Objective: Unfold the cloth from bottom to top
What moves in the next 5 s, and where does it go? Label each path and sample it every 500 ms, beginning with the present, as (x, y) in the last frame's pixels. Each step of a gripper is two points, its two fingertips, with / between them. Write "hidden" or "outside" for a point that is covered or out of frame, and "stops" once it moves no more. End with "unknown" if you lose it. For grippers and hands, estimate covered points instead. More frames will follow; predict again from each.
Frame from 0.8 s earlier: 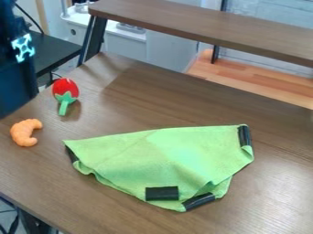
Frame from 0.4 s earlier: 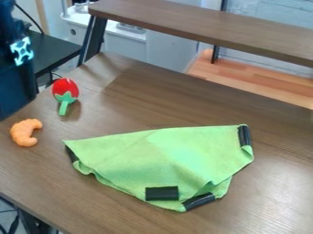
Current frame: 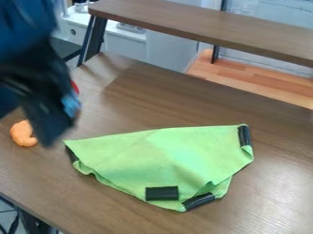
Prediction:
green cloth: (169, 162) (169, 162) (169, 162) (169, 162) (169, 162) (169, 162) (169, 161) (168, 161) (168, 161) (165, 159) (162, 150)
black robot gripper: (15, 105)/(42, 134) (55, 158)/(84, 182) (81, 169)/(112, 192) (105, 169)/(136, 192) (129, 170)/(159, 192) (134, 176)/(163, 201) (140, 183)/(165, 209) (144, 194)/(158, 209) (144, 201)/(151, 207) (146, 158)/(152, 163) (143, 120)/(149, 124)

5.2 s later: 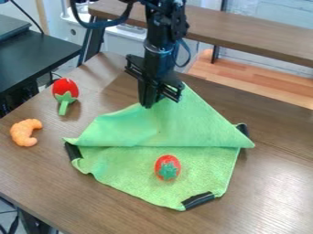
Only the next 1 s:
green cloth: (161, 146) (159, 139) (158, 137)
black robot gripper: (142, 105)/(148, 108) (142, 85)/(148, 88) (141, 76)/(147, 78)

